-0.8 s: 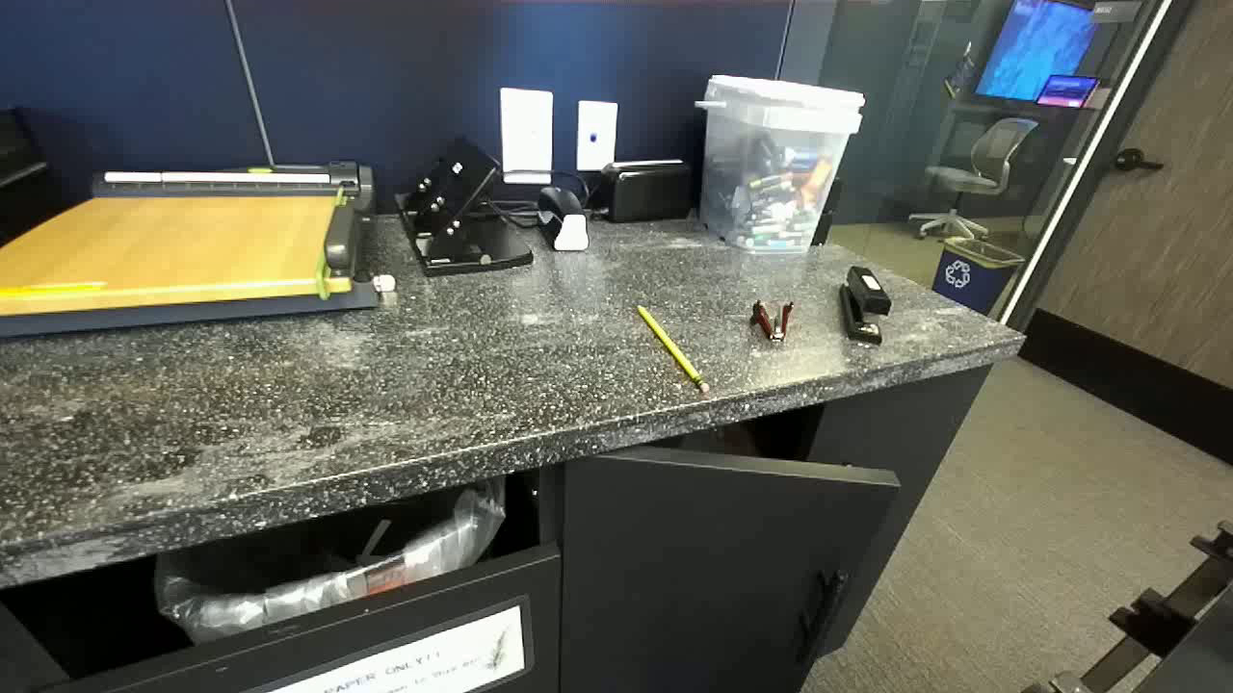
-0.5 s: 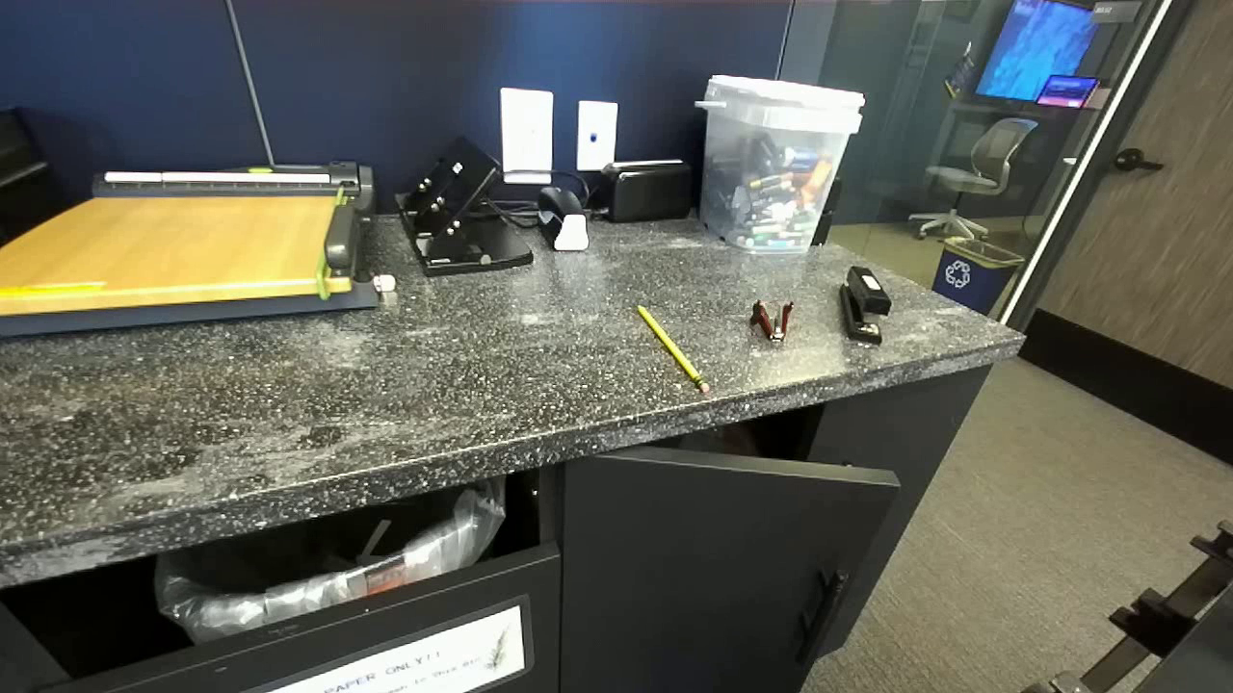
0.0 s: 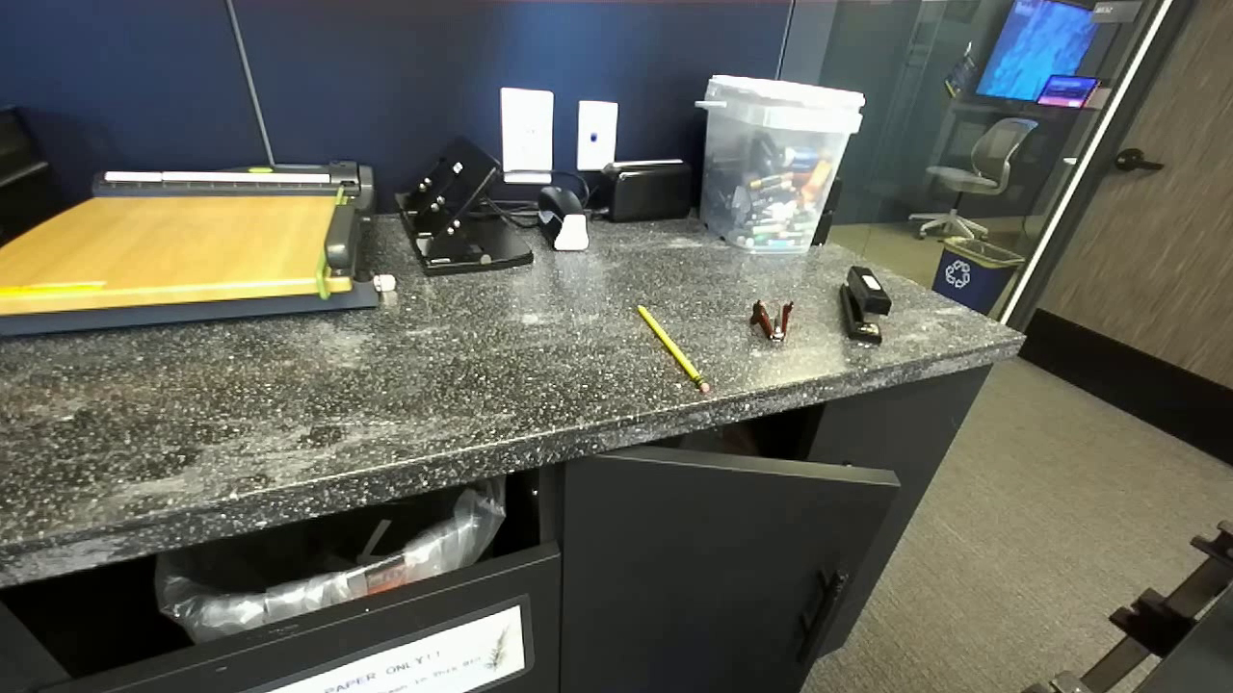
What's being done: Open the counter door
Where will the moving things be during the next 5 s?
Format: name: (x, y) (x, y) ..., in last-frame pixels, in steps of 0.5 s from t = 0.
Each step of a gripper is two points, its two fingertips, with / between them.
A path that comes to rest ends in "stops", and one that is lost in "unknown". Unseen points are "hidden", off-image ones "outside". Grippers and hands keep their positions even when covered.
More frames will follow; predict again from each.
dark cabinet door with bar handle: (861, 510) (861, 510) (861, 510) (861, 510) (861, 510) (861, 510) (861, 510) (862, 511) (864, 513) (871, 520) (894, 538)
black two-finger gripper: outside (1013, 277)/(1102, 275) (979, 391)/(1050, 379) (966, 454)/(1031, 439) (913, 474)/(977, 466) (879, 465)/(930, 465) (853, 459)/(887, 464) (852, 462)/(862, 464) (854, 463)/(864, 465) (879, 482)/(890, 484) (963, 529)/(975, 530)

